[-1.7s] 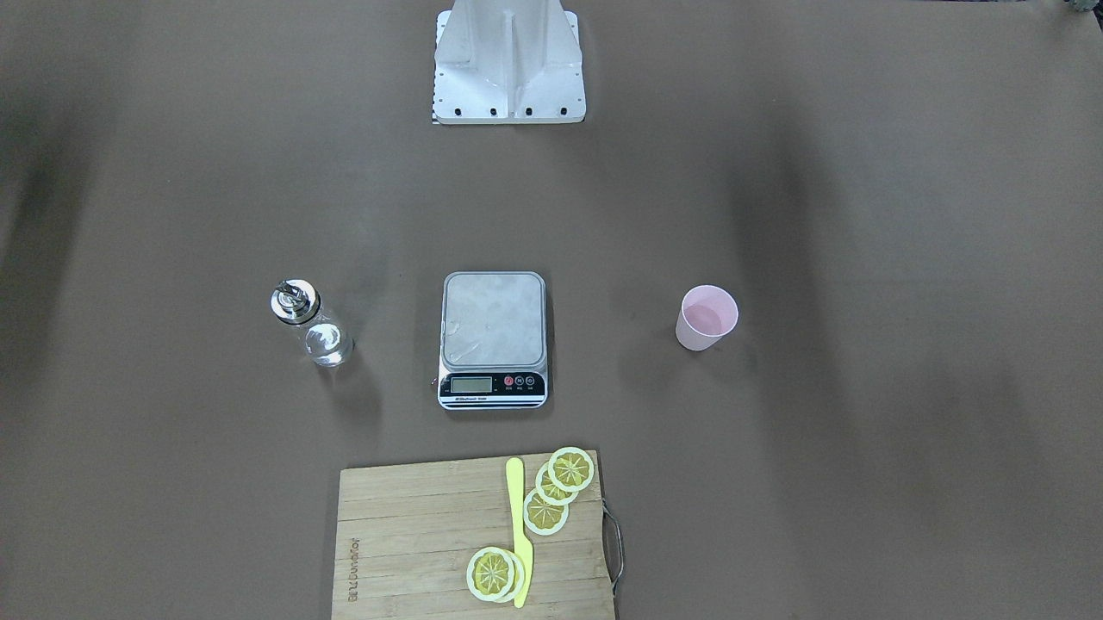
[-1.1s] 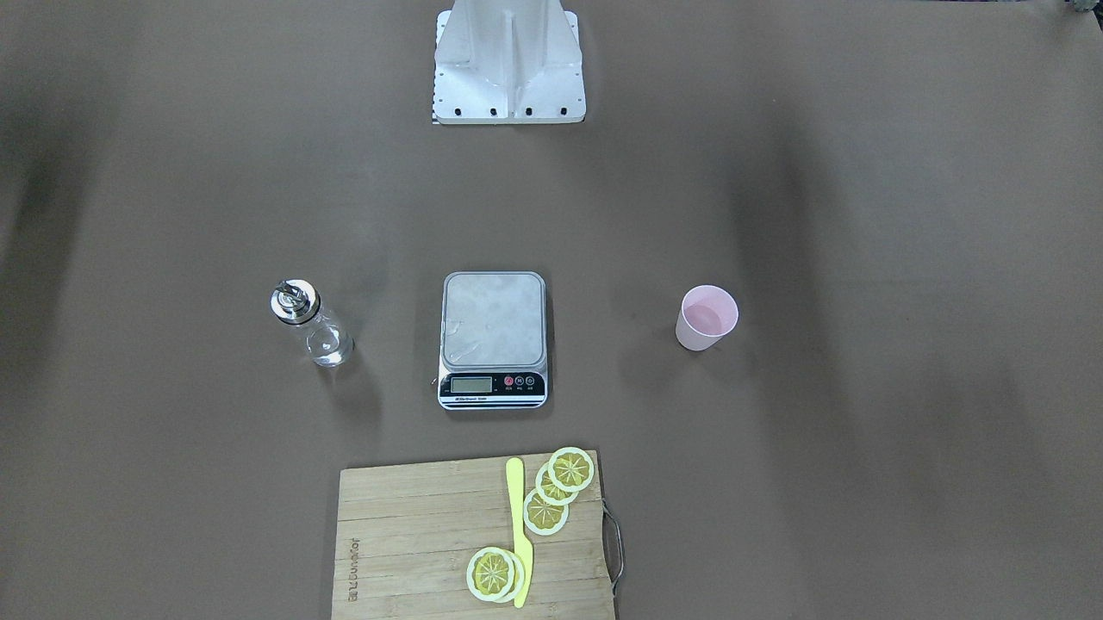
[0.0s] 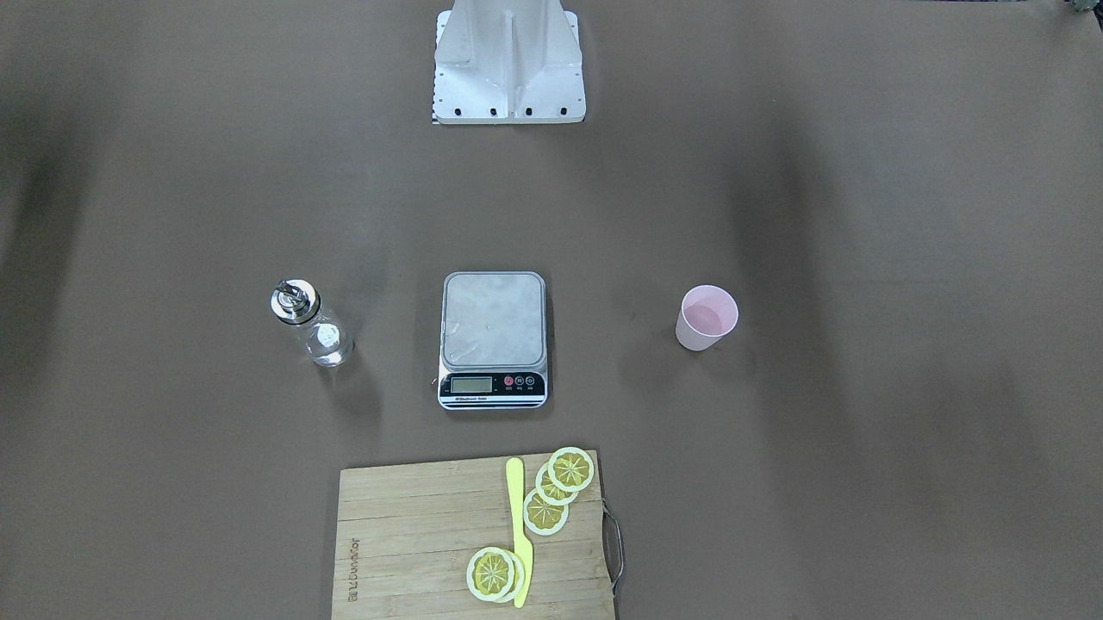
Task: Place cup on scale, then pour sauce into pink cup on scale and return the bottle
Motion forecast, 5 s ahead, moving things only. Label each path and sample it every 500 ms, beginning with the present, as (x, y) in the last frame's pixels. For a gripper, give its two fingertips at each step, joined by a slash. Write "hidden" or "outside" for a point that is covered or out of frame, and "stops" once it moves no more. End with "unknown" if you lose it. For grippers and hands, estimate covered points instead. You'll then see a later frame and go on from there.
pink cup: (705, 319) (705, 319) (705, 319) (705, 319) (705, 319) (705, 319) (705, 319) (705, 319) (705, 319) (704, 315) (677, 311)
robot's left gripper: outside outside outside outside outside (1007, 232)/(940, 235) (849, 282)/(786, 291) (780, 306)/(722, 311) (758, 305)/(705, 309) (733, 314)/(722, 315) (722, 299)/(721, 299)

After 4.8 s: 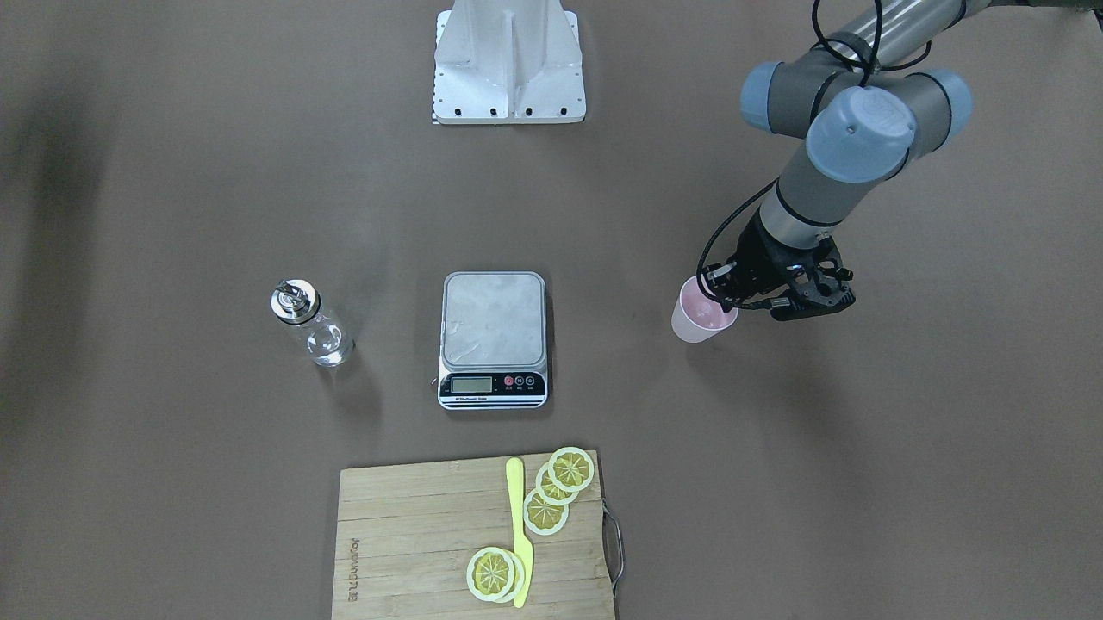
pink cup: (701, 310) (624, 313) (546, 316) (501, 322) stops
robot's left gripper: (727, 305)/(725, 305) (687, 288)/(685, 289) (574, 298)/(572, 299) (521, 322)/(519, 323) (520, 311)/(518, 312) (535, 297)/(507, 308) (590, 268)/(526, 286) (719, 252)/(651, 265) (821, 246)/(751, 254) (854, 244)/(782, 250) (952, 251)/(876, 250)
robot's right gripper: outside outside outside outside outside outside outside outside (168, 172)/(91, 188) (293, 175)/(221, 188) (337, 175)/(267, 194)

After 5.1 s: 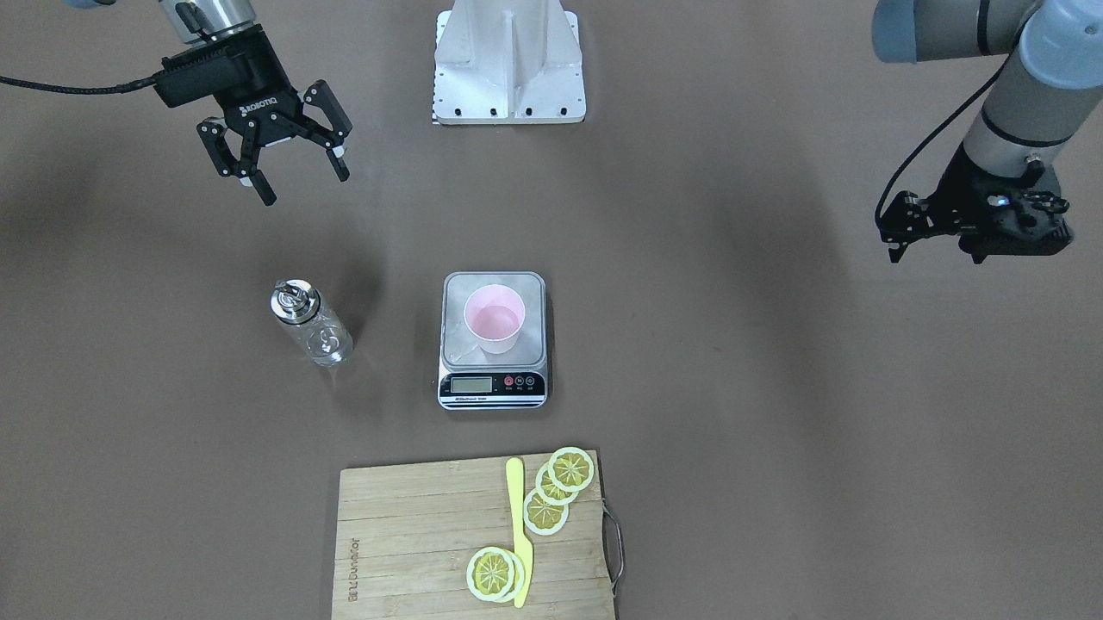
robot's left gripper: (971, 256)/(894, 255) (1053, 277)/(969, 275) outside/(1040, 277) outside/(1066, 276) stops
robot's right gripper: (343, 179)/(275, 200) (314, 211)/(250, 236) (294, 247)/(226, 268) (302, 279)/(239, 303) (332, 276)/(271, 302) (344, 278)/(282, 306) (333, 289)/(269, 316) (338, 300)/(273, 327) (344, 320)/(279, 346) (344, 324)/(281, 350) (338, 332)/(292, 351)

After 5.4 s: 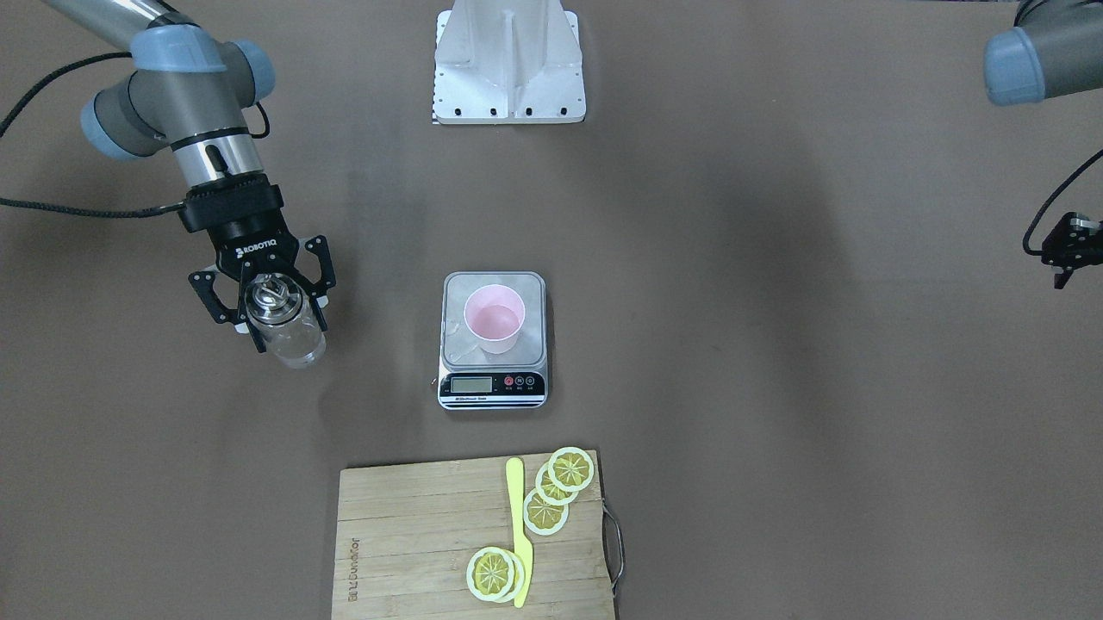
glass bottle with metal spout: (284, 320) (323, 294) (362, 267) (361, 284) (358, 301) (359, 312) (361, 322) (361, 329) (362, 336) (349, 340) (335, 344)
robot's right gripper: (322, 331)/(269, 349) (386, 284)/(331, 295) (399, 272)/(359, 277) (381, 293)/(353, 295) (367, 318)/(348, 320) (364, 326)/(354, 328) (371, 339)/(368, 344) (365, 344)/(370, 349) (363, 350)/(370, 354) (365, 353)/(367, 356) (389, 357)/(369, 360)

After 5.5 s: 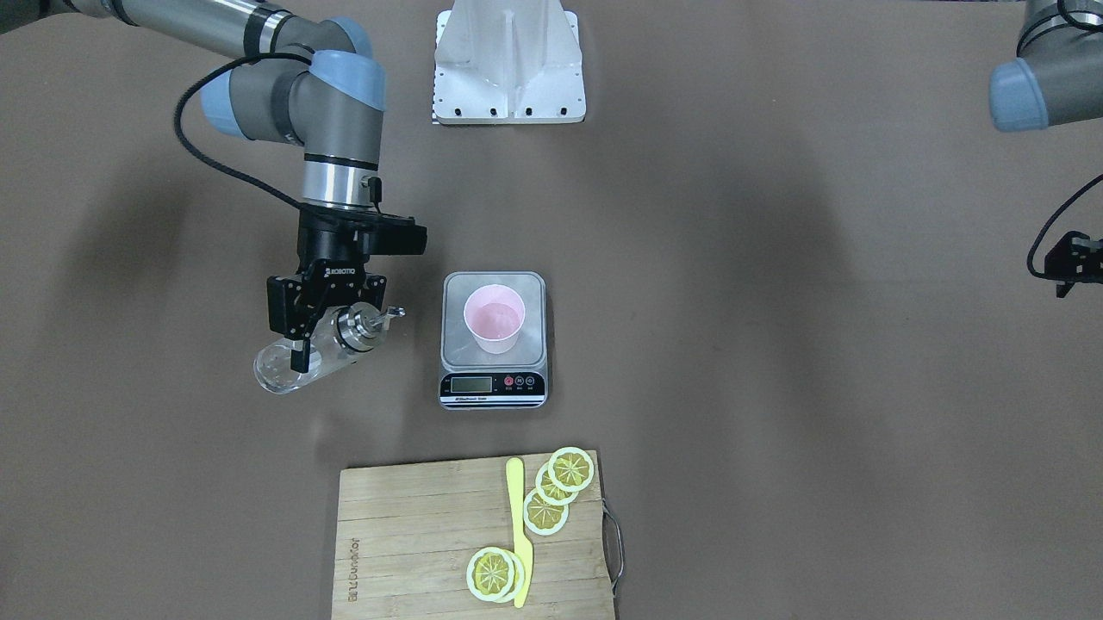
glass bottle with metal spout: (321, 348) (301, 349) (289, 353) (282, 358) (280, 362) (285, 362) (292, 366) stops
robot's right gripper: (347, 362)/(304, 370) (330, 363)/(275, 372) (327, 368)/(270, 377) (317, 376)/(261, 382) (307, 381)/(253, 386) (314, 379)/(261, 384) (321, 380)/(270, 387) (322, 386)/(271, 396) (322, 387)/(272, 397) (330, 376)/(260, 390) (321, 348)/(250, 362)

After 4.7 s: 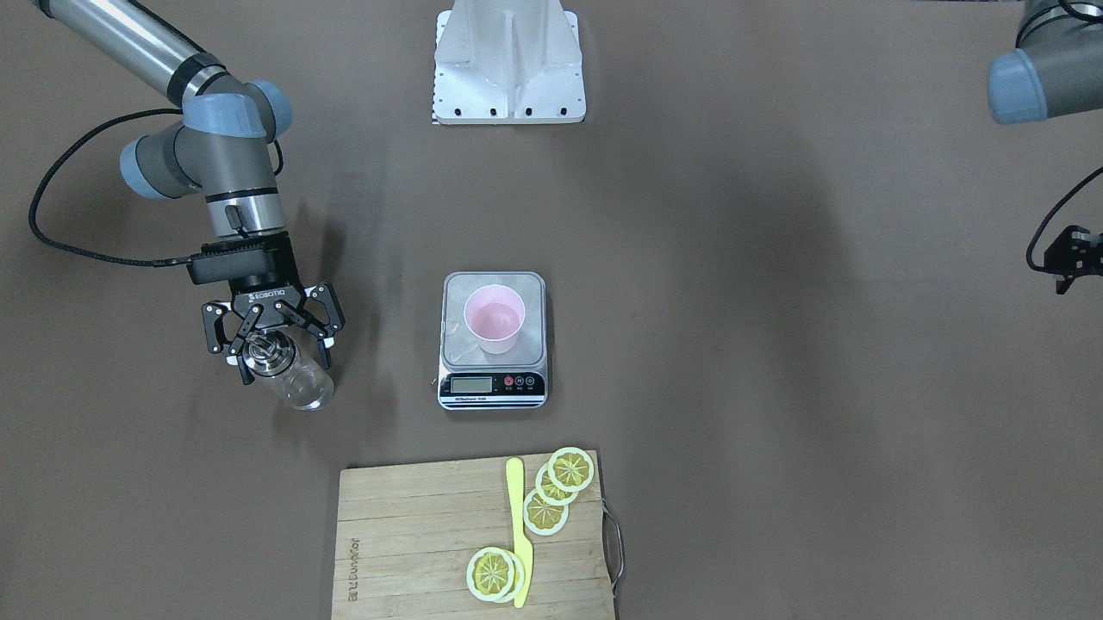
robot's left gripper: outside/(1066, 286) outside/(1066, 286) outside/(1066, 286) outside/(1066, 285) outside/(1070, 281) outside outside outside stops
robot's right gripper: (327, 369)/(255, 382) (315, 326)/(244, 342) (278, 245)/(200, 263) (119, 253)/(29, 277) outside outside outside outside outside stops

